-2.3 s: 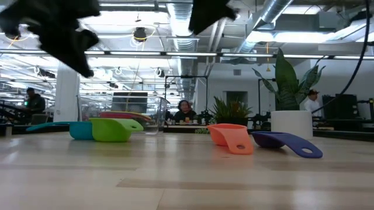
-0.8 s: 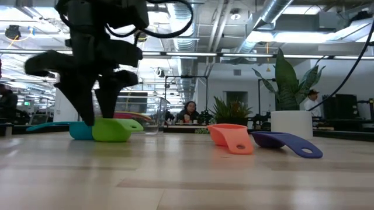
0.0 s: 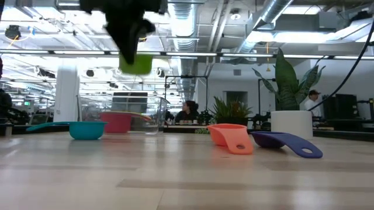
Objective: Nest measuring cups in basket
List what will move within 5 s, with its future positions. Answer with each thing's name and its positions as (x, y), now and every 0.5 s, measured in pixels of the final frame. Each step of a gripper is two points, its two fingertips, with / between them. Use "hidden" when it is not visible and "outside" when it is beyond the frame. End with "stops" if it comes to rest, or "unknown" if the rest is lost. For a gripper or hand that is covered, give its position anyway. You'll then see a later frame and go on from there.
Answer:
green measuring cup: (137, 63) (130, 65) (115, 89) (119, 104) (120, 104) (119, 105) (119, 105) (119, 107) (119, 112) (118, 114) (118, 115)
robot's left gripper: (131, 65)/(131, 65) (129, 67)/(129, 67) (117, 92)/(117, 92) (120, 106)/(120, 106) (121, 106)/(122, 106) (121, 106)/(121, 106) (121, 106)/(122, 106) (121, 105)/(122, 106) (120, 105)/(123, 106) (114, 87)/(118, 86) (79, 77)/(80, 76)

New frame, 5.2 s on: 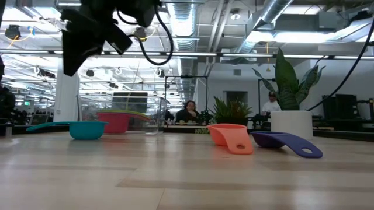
teal measuring cup: (78, 130) (78, 130) (78, 130) (78, 130) (78, 130) (77, 129) (76, 129) (75, 129) (78, 129) (84, 129) (87, 129)
robot's left gripper: (69, 76)/(67, 75) (42, 97)/(36, 101) (50, 110)/(45, 114) (63, 103)/(53, 107) (43, 105)/(43, 106) (51, 118)/(51, 118) (65, 122)/(65, 122) (58, 127)/(58, 127) (85, 116)/(85, 116) (66, 121)/(66, 121) (47, 135)/(47, 135)
robot's right gripper: outside outside outside (263, 13)/(267, 15) (262, 17)/(267, 19) (258, 15)/(263, 18) stops

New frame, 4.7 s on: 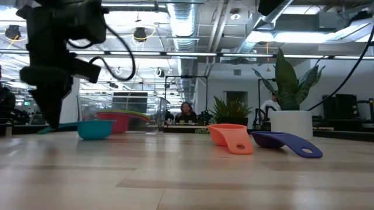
teal measuring cup: (87, 129) (88, 130) (90, 130) (92, 130) (91, 130) (91, 130) (91, 130) (91, 130) (100, 117) (120, 89) (140, 62)
robot's left gripper: (56, 128)/(56, 128) (54, 133)/(54, 133) (68, 127)/(68, 127) (89, 123)/(89, 123) (102, 96)/(102, 96) (102, 86)/(102, 86) (92, 113)/(96, 112) (96, 117)/(104, 117) (92, 125)/(99, 128) (90, 144)/(92, 146) (145, 75)/(145, 75)

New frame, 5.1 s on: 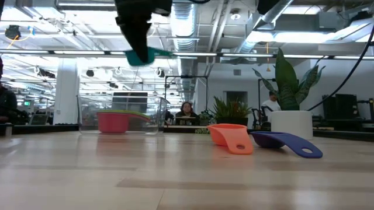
teal measuring cup: (144, 56) (122, 78) (118, 93) (117, 100) (118, 104) (118, 108) (118, 113) stops
robot's left gripper: (145, 63)/(145, 63) (118, 83)/(118, 83) (113, 100)/(113, 100) (111, 106)/(111, 106) (113, 106)/(112, 106) (113, 105)/(110, 106) (110, 102)/(106, 104) (128, 105)/(128, 107) (130, 106)/(130, 106) (130, 112)/(130, 112) (132, 112)/(132, 112)
robot's right gripper: (260, 14)/(262, 17) (255, 11)/(258, 14) (255, 11)/(257, 15) (255, 10)/(258, 14) (255, 10)/(258, 14) (255, 10)/(258, 14) (255, 10)/(258, 14) (252, 8)/(255, 13) (249, 12)/(251, 16) stops

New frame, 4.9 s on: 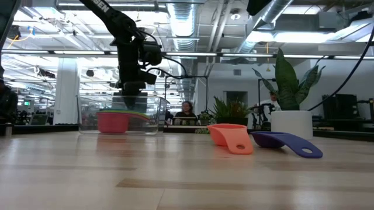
robot's left gripper: (131, 112)/(131, 112) (133, 112)/(133, 112) (129, 73)/(129, 73) (109, 26)/(109, 26) (14, 54)/(14, 54) (0, 89)/(0, 89) outside outside outside outside outside
robot's right gripper: (249, 14)/(251, 17) (249, 14)/(251, 17) (249, 14)/(251, 17) (250, 11)/(252, 14) (235, 62)/(239, 65) (213, 111)/(224, 112) (222, 127)/(234, 127) (222, 127)/(230, 127) (206, 124)/(207, 125) (225, 122)/(226, 122) (222, 123)/(223, 123)

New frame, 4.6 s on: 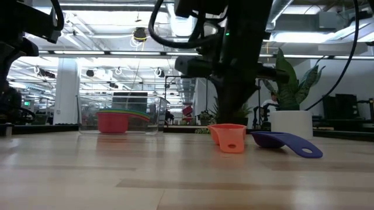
orange measuring cup: (228, 137) (228, 137) (224, 138) (196, 135) (179, 132) (176, 132) (156, 131) (147, 130) stops
purple measuring cup: (286, 143) (286, 143) (286, 143) (286, 143) (286, 143) (286, 143) (286, 143) (286, 143) (270, 142) (244, 141) (224, 139)
robot's left gripper: outside outside outside outside outside (2, 97)/(2, 97) (4, 97)/(4, 97) (4, 97)/(4, 97) (6, 97)/(6, 97) (7, 97)/(7, 97) (10, 97)/(10, 97)
robot's right gripper: (226, 123)/(227, 123) (222, 123)/(223, 123) (226, 137)/(227, 137) (184, 129)/(185, 130) (140, 100)/(141, 100) (197, 106)/(198, 106) (180, 131)/(181, 131) (185, 130)/(186, 130) (283, 118)/(284, 118) (298, 137)/(299, 137) (226, 142)/(227, 142)

